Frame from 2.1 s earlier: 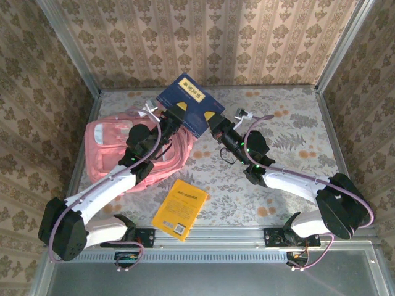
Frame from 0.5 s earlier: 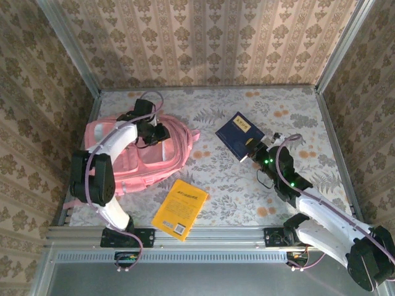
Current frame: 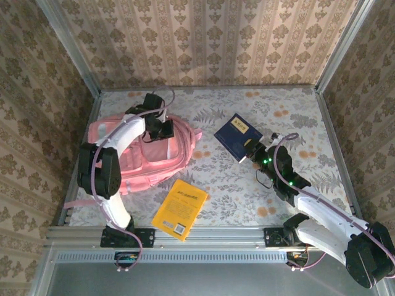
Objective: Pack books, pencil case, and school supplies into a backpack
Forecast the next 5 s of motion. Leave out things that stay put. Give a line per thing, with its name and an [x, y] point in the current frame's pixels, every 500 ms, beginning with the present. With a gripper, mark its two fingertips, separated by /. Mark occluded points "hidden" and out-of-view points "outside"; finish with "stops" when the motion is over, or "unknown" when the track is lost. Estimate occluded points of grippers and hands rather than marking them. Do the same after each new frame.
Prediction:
dark blue book: [238, 138] [236, 138] [221, 144] [207, 151] [193, 158] [191, 151] [189, 144] hidden hidden hidden hidden
yellow book: [180, 210] [180, 210] [180, 210] [180, 210] [180, 210] [180, 210] [180, 210] [180, 210] [180, 210] [194, 198] [206, 188]
pink backpack: [141, 151] [154, 147] [161, 146] [168, 144] [175, 142] [172, 138] [170, 133] [172, 139] stops
left gripper: [172, 131]/[171, 134] [169, 121]/[168, 125] [169, 119]/[168, 121] [169, 116]/[169, 118] [170, 113]/[169, 115] [168, 106]/[168, 109] [167, 99]/[167, 102] [163, 99]/[162, 105] [154, 111]/[153, 118] [170, 129]/[168, 136] [193, 151]/[190, 158]
right gripper: [244, 142]/[246, 146] [243, 141]/[244, 145] [224, 142]/[225, 147] [205, 144]/[206, 148] [185, 145]/[186, 150] [196, 137]/[198, 144] [207, 128]/[209, 138] [201, 157]/[204, 167] [184, 192]/[190, 191] [198, 185]/[203, 186] [217, 180]/[221, 186]

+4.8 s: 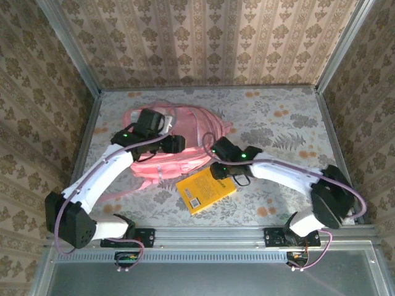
yellow book: [206, 188] [205, 188] [204, 187] [208, 182] [212, 181] [212, 181] [214, 182] [215, 183] [215, 182] [216, 181] [218, 183]
left gripper: [185, 142]/[183, 149] [206, 167]/[201, 174] [203, 177]/[196, 183] [205, 177]/[199, 183] [210, 178]/[204, 184] [208, 174]/[202, 180] [211, 175]/[204, 181] [212, 175]/[205, 181] stops
right gripper: [213, 173]/[217, 178] [223, 191]/[226, 199] [221, 187]/[227, 195] [224, 174]/[234, 185] [234, 167]/[241, 178] [234, 178]/[243, 187] [228, 180]/[238, 191] [226, 177]/[236, 190] [227, 175]/[235, 186] [227, 176]/[235, 186] [226, 180]/[234, 189]

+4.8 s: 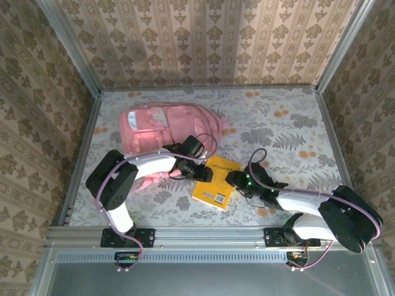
yellow book: [217, 182] [220, 185] [222, 186] [221, 185] [222, 183] [223, 179] [224, 175] [219, 171] [215, 166] [210, 145] [208, 131]
left gripper: [212, 175]/[206, 181] [215, 177]/[209, 183] [218, 179]/[211, 184] [218, 179]/[212, 184] [217, 177]/[212, 182] [216, 172]/[211, 176] [214, 168]/[210, 171] [210, 165]/[207, 168] [207, 162]/[204, 165] [202, 145]/[200, 148] [200, 132]/[197, 136]
right gripper: [226, 178]/[234, 188] [227, 182]/[234, 190] [227, 184]/[234, 191] [228, 182]/[235, 189] [229, 179]/[235, 186] [229, 178]/[233, 184] [228, 176]/[231, 180] [224, 172]/[227, 176] [220, 168]/[224, 172] [222, 160]/[228, 158] [219, 148]/[224, 148]

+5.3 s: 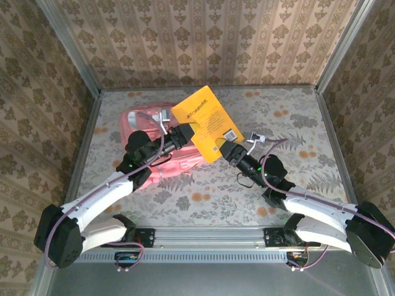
dark blue book: hidden hidden hidden hidden hidden hidden [202, 159] [202, 163] [206, 168] [205, 168] [208, 166]
yellow book: [207, 124] [222, 128] [244, 141] [252, 148] [254, 151] [254, 153] [244, 153] [224, 160] [208, 154] hidden hidden
pink backpack: [169, 139] [169, 139] [169, 139] [169, 139] [171, 141] [174, 143] [180, 146] [180, 147] [184, 150] stops
left gripper: [199, 126]/[196, 129] [197, 126]/[196, 132] [191, 116]/[189, 124] [196, 118]/[188, 127] [199, 121]/[193, 127] [199, 124]/[197, 126] [193, 123]/[192, 126] [187, 120]/[187, 123] stops
right gripper: [217, 140]/[219, 144] [227, 141]/[230, 145] [244, 156]/[246, 160] [252, 163]/[253, 167] [253, 166]/[255, 170] [253, 167]/[255, 171] [247, 165]/[249, 168] [232, 164]/[234, 168] [212, 152]/[214, 156] [194, 151]/[195, 156] [210, 148]/[211, 156]

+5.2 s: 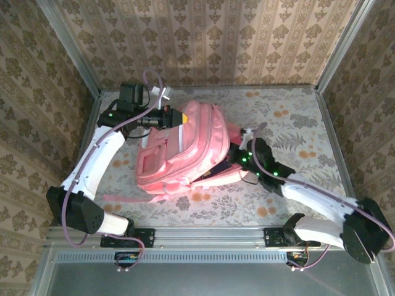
pink backpack: [188, 149] [192, 154] [197, 159] [198, 159] [200, 153] [205, 147] [207, 145] stops
left gripper: [188, 118]/[187, 120] [209, 123]/[208, 126] [189, 121]/[188, 127] [177, 152]/[168, 165] [181, 160]/[173, 170] [189, 155]/[183, 161] [191, 154]/[186, 160] [193, 151]/[187, 158] [192, 150]/[187, 156] [188, 149]/[182, 156] [180, 153]/[172, 163]
right gripper: [223, 147]/[224, 156] [241, 151]/[243, 160] [222, 179]/[226, 188] [216, 187]/[220, 195] [215, 179]/[220, 187] [221, 179]/[226, 188] [221, 187]/[226, 196] [215, 192]/[219, 201] [210, 188]/[215, 198] [211, 182]/[215, 191] [214, 179]/[215, 188]

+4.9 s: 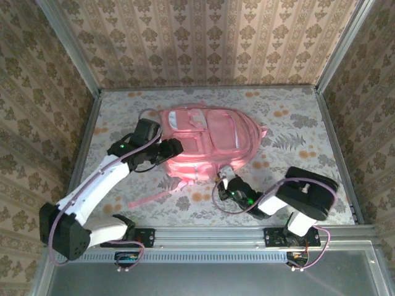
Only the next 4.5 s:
pink backpack: [209, 142] [205, 143] [203, 144] [203, 144] [203, 144] [203, 144] [197, 143] [196, 142] [203, 141] [210, 139]
left gripper: [182, 147]/[175, 155] [176, 170]/[165, 183] [180, 168]/[171, 178] [176, 169]/[167, 179] [174, 170]/[167, 179] [174, 170]/[168, 178] [166, 168]/[161, 174] [165, 166]/[161, 171] [177, 164]/[174, 169] [189, 163]/[186, 168]
right gripper: [216, 179]/[217, 188] [205, 180]/[207, 188] [200, 183]/[201, 189] [200, 183]/[201, 189] [200, 183]/[201, 189] [200, 183]/[201, 189] [205, 184]/[206, 190] [208, 185]/[210, 189] [208, 185]/[212, 187] [207, 186]/[213, 184]

